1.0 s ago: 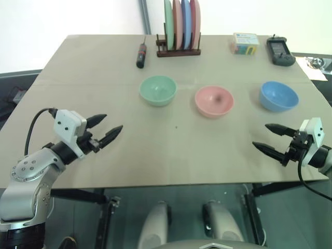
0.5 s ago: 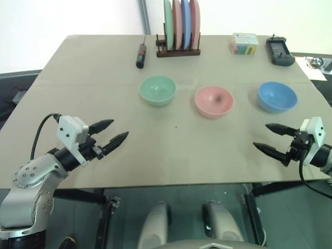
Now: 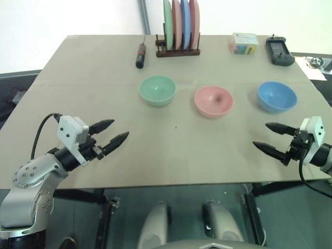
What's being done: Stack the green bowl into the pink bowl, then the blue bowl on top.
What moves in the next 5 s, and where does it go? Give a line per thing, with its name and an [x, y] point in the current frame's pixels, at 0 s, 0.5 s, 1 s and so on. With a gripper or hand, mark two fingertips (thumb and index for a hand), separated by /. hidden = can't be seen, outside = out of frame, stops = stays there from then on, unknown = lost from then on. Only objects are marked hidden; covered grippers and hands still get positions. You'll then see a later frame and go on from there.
pink bowl: [214, 102] [212, 101] [211, 100] [209, 100] [185, 112] [182, 119] stops
green bowl: [157, 91] [157, 91] [157, 91] [157, 91] [157, 91] [157, 91] [157, 91] [163, 87] [155, 83] [168, 97] [182, 111]
left gripper: [115, 120]/[130, 132] [119, 124]/[133, 136] [123, 129]/[137, 142] [127, 133]/[141, 147] [127, 130]/[141, 145] [126, 118]/[140, 133] [125, 84]/[138, 99] [155, 90]/[160, 102] [157, 91]/[158, 96] [169, 101]/[167, 109] [181, 112]/[176, 122]
right gripper: [265, 124]/[253, 142] [246, 117]/[236, 132] [224, 112]/[217, 122] [205, 108]/[201, 116] [186, 123]/[185, 134] [188, 115]/[191, 139] [233, 76]/[225, 100] [256, 93]/[244, 112] [259, 90]/[246, 108] stops

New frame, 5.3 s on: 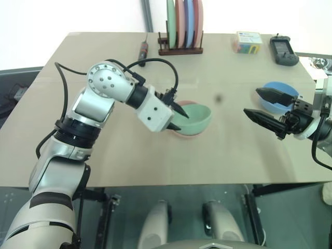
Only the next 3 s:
green bowl: [190, 119] [183, 117] stops
blue bowl: [278, 96] [278, 96] [278, 94] [269, 88] [216, 89] [181, 115] [183, 114]
left gripper: [189, 118]/[181, 129] [176, 85]/[179, 107] [137, 104]/[145, 121] [121, 112]/[131, 128] [120, 110]/[129, 126] [122, 110]/[129, 126] [123, 123]/[131, 138]
right gripper: [256, 90]/[243, 109] [269, 85]/[252, 100] [265, 95]/[254, 105] [258, 95]/[250, 101] [216, 101]/[207, 110] [177, 105]/[180, 127] [222, 89]/[215, 115]
human hand: outside outside outside outside [319, 64]/[313, 64] [325, 65]/[320, 64] [324, 61]/[321, 61]

